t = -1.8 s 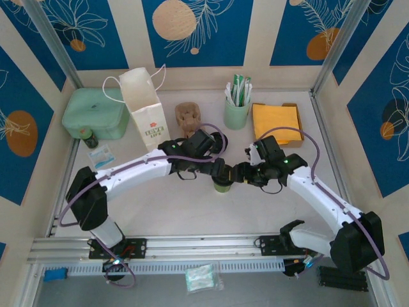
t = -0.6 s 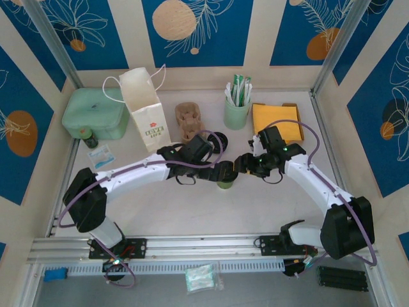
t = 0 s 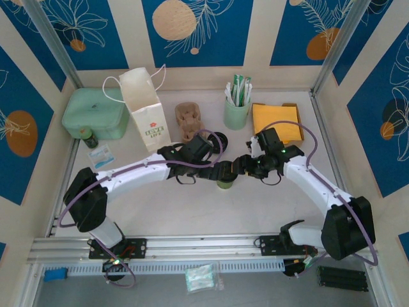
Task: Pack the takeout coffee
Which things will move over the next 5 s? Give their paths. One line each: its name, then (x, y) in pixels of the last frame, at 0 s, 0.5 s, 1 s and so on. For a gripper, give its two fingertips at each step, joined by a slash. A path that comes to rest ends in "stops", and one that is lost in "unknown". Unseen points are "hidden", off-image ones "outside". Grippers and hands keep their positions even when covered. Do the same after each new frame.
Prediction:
green coffee cup with black lid: (226, 176) (226, 176) (226, 176) (226, 176) (226, 176) (226, 176) (226, 176) (227, 175) (228, 174) (230, 173) (257, 159)
robot's left gripper: (196, 168)/(218, 172) (197, 170)/(219, 172) (196, 170)/(218, 173) (200, 162)/(222, 166) (181, 150)/(203, 150) (162, 157)/(184, 156) (160, 159)/(182, 157) stops
robot's right gripper: (235, 170)/(246, 173) (234, 171)/(245, 173) (235, 169)/(246, 172) (233, 164)/(247, 165) (223, 168)/(242, 165) (220, 169)/(239, 164) (219, 170)/(238, 165) (218, 171)/(237, 166) (218, 172)/(236, 166) (225, 169)/(242, 164) (252, 153)/(269, 153)

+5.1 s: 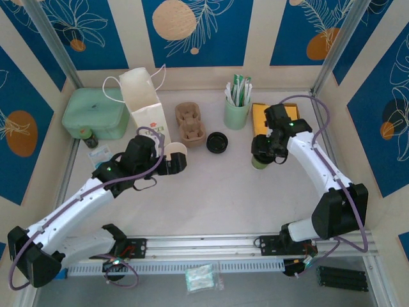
green coffee cup with black lid: (262, 156) (280, 157) (285, 158) stops
robot's left gripper: (162, 162)/(183, 159) (169, 160)/(189, 158) (170, 160)/(191, 158) (171, 158)/(192, 156) (172, 157)/(192, 155) (172, 155)/(193, 154) (165, 153)/(186, 151) (143, 153)/(165, 148) (143, 162)/(164, 157) (135, 173)/(155, 164) (140, 174)/(159, 164)
robot's right gripper: (258, 151)/(275, 152) (280, 149)/(297, 154) (281, 150)/(299, 157) (279, 149)/(300, 157) (277, 148)/(299, 156) (278, 142)/(301, 151) (254, 132)/(275, 138) (191, 147)/(211, 144) (182, 153)/(201, 148) stops

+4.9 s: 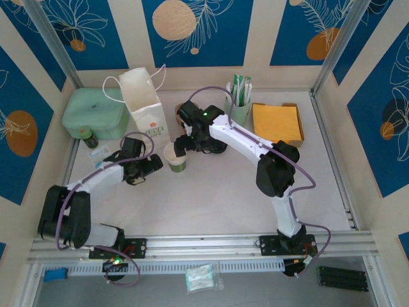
stack of green paper cups: (176, 157) (178, 157) (186, 157) (193, 157) (205, 157) (220, 156) (235, 155) (245, 156) (248, 159) stops
robot's left gripper: (138, 175)/(157, 165) (146, 171)/(164, 162) (152, 171)/(171, 163) (160, 168)/(180, 162) (170, 166)/(190, 162) (184, 163)/(204, 160) (200, 161)/(220, 159) (212, 163)/(231, 162) (213, 159)/(233, 160) (193, 152)/(216, 153) (162, 149)/(185, 146)
robot's right gripper: (182, 155)/(201, 150) (184, 156)/(202, 151) (197, 158)/(214, 154) (202, 155)/(219, 152) (207, 154)/(224, 151) (220, 149)/(238, 149) (236, 146)/(254, 148) (244, 140)/(263, 143) (245, 132)/(264, 136) (235, 129)/(252, 133) (210, 131)/(226, 135)

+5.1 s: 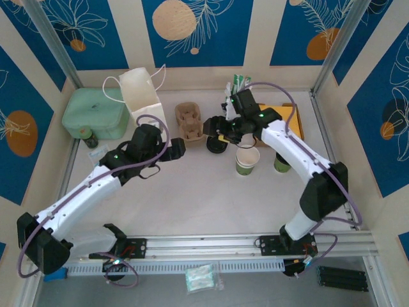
brown pulp cup carrier: (190, 122) (190, 122) (190, 122) (190, 122) (190, 122) (189, 121) (189, 121) (189, 120) (190, 116) (193, 129) (197, 153)
robot's left gripper: (158, 148)/(180, 145) (163, 150)/(184, 146) (167, 149)/(187, 144) (168, 147)/(188, 143) (168, 147)/(188, 143) (168, 147)/(188, 143) (168, 147)/(188, 143) (168, 147)/(188, 142) (167, 146)/(187, 141) (165, 148)/(183, 140) (171, 164)/(189, 156)
robot's right gripper: (206, 132)/(221, 137) (202, 136)/(209, 140) (200, 131)/(207, 135) (201, 132)/(207, 136) (202, 134)/(208, 138) (201, 131)/(206, 134) (203, 134)/(203, 134) (201, 133)/(201, 133) (202, 120)/(202, 120) (211, 143)/(211, 143) (213, 183)/(213, 183)

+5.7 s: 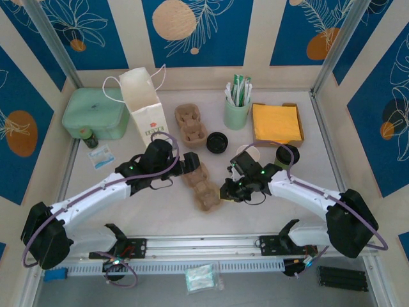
brown pulp cup carrier: (202, 187) (203, 187) (203, 187) (204, 187) (204, 187) (204, 187) (204, 187) (204, 187) (204, 187) (205, 182) (208, 171)
robot's left gripper: (178, 167)/(197, 161) (171, 165)/(190, 159) (152, 160)/(170, 150) (144, 161)/(162, 151) (142, 161)/(160, 152) (142, 163)/(160, 153) (142, 163)/(160, 153) (142, 163)/(160, 153) (143, 163)/(161, 153) (139, 148)/(158, 140) (133, 117)/(156, 111)
robot's right gripper: (222, 197)/(225, 198) (215, 190)/(225, 190) (200, 190)/(217, 181) (190, 191)/(207, 175) (191, 184)/(210, 172) (199, 184)/(210, 178) (199, 186)/(210, 182) (201, 189)/(211, 184) (202, 187)/(210, 184) (202, 183)/(209, 180) (206, 169)/(213, 166)

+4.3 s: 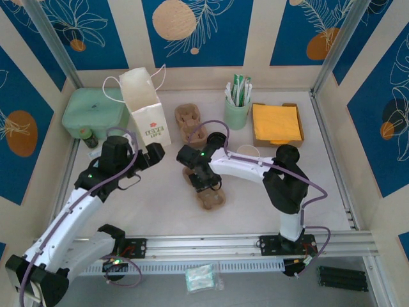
brown pulp cup carrier: (204, 187) (205, 175) (212, 165) (213, 166) (213, 166) (212, 167) (215, 165) (223, 158) (228, 155) (230, 153) (235, 149)
white paper bag: (145, 110) (145, 110) (145, 110) (145, 110) (145, 110) (145, 110) (145, 113) (147, 120) (155, 137) (167, 149) (177, 158)
robot's left gripper: (142, 159)/(161, 149) (133, 130)/(155, 123) (135, 101)/(161, 97) (135, 87)/(161, 85) (117, 93)/(143, 90) (136, 101)/(159, 102) (146, 108)/(167, 110) (158, 125)/(179, 129) (167, 142)/(187, 149) (180, 156)/(199, 165) (193, 164)/(212, 175)
robot's right gripper: (202, 187)/(209, 184) (203, 174)/(211, 171) (209, 166)/(216, 164) (212, 167)/(220, 166) (211, 168)/(218, 166) (210, 169)/(217, 167) (213, 166)/(220, 165) (221, 159)/(228, 158) (225, 156)/(232, 155) (227, 154)/(235, 154) (232, 150)/(239, 150)

